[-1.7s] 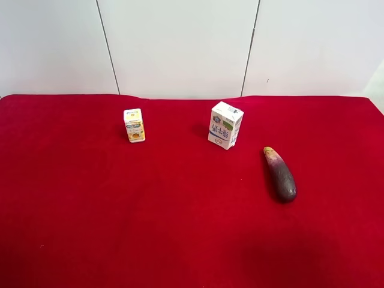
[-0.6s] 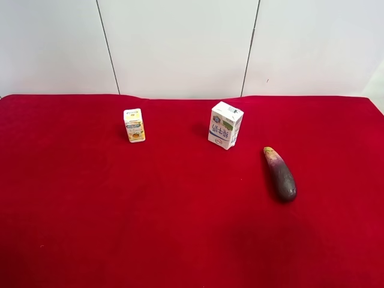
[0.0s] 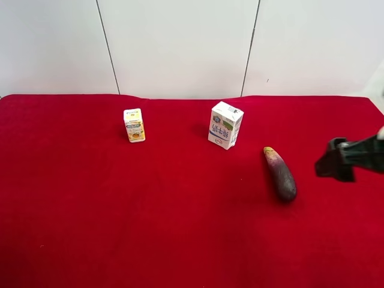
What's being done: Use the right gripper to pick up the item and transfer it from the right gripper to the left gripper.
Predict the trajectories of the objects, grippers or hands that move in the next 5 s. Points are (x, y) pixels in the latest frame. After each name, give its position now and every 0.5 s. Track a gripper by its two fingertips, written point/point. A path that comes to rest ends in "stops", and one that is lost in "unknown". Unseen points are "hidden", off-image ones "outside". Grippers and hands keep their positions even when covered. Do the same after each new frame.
purple eggplant: (281, 175) (281, 175) (281, 175) (281, 175) (281, 175) (281, 175) (281, 175) (281, 174) (282, 167) (280, 142) (249, 115)
right gripper: (316, 170)/(353, 170) (292, 174)/(333, 173) (275, 181)/(319, 178) (269, 188)/(313, 185) (265, 185)/(310, 182) (264, 191)/(310, 188) (265, 195)/(310, 192) (272, 194)/(302, 192) (276, 187)/(298, 185) (275, 165)/(297, 161) (247, 142)/(267, 135)

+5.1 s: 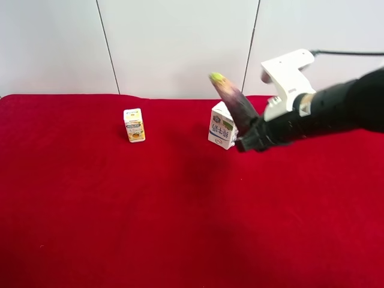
purple eggplant: (240, 112) (202, 87) (177, 72) (166, 68) (160, 65) stops
left gripper: outside outside outside outside outside outside (24, 89)/(10, 90) (65, 76)/(43, 78) (119, 56)/(92, 60) (157, 52)/(127, 54) (160, 42)/(132, 46)
right gripper: (239, 139)/(259, 132) (202, 117)/(222, 109) (178, 104)/(198, 95) (166, 102)/(188, 91) (160, 100)/(182, 89) stops

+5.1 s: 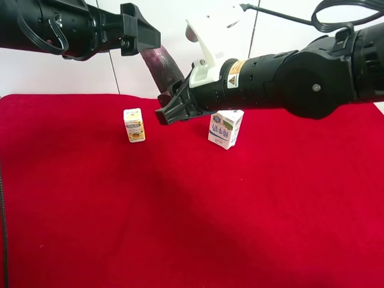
purple eggplant: (160, 65) (138, 70) (137, 70) (136, 70) (128, 83) (129, 84) (129, 85) (129, 88) (130, 90) (130, 91) (130, 99)
left gripper: (160, 40)/(132, 44) (161, 42)/(133, 46) (153, 40)/(131, 44) (146, 38)/(130, 42) (139, 44)/(127, 46) (140, 45)/(127, 47) (140, 46)/(128, 49) (141, 50)/(128, 52) (142, 51)/(128, 53) (142, 52)/(129, 55) (144, 59)/(130, 61)
right gripper: (160, 100)/(182, 89) (137, 104)/(161, 94) (136, 104)/(160, 94) (134, 104)/(158, 94) (122, 107)/(164, 100) (130, 89)/(176, 86) (142, 95)/(188, 92) (199, 101)/(241, 99) (327, 120)/(360, 118) outside outside

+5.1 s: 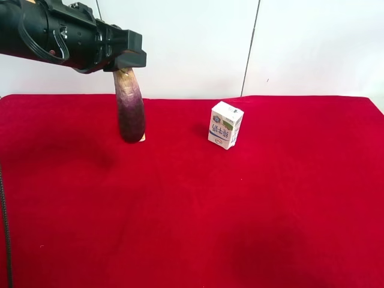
purple eggplant: (130, 100) (116, 111) (92, 126) (64, 132) (75, 146) (86, 144) (89, 156) (91, 160) (92, 163) (104, 166) (103, 166)
left gripper: (144, 61)/(131, 62) (135, 78)/(122, 79) (117, 97)/(105, 97) (95, 103)/(83, 103) (107, 120)/(96, 120) (115, 119)/(105, 119) (122, 132)/(111, 131) (127, 136)/(116, 135) (129, 139)/(119, 137) (127, 148)/(132, 128) (128, 150)/(136, 130)

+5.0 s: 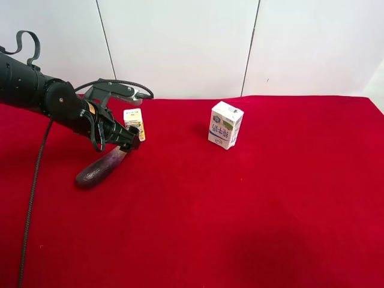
left gripper: (128, 150)/(136, 130) (127, 153)/(135, 133) (126, 154)/(133, 132) (123, 148)/(130, 126) (112, 140)/(118, 118) (84, 127)/(79, 108) (59, 117)/(46, 100) outside outside outside outside

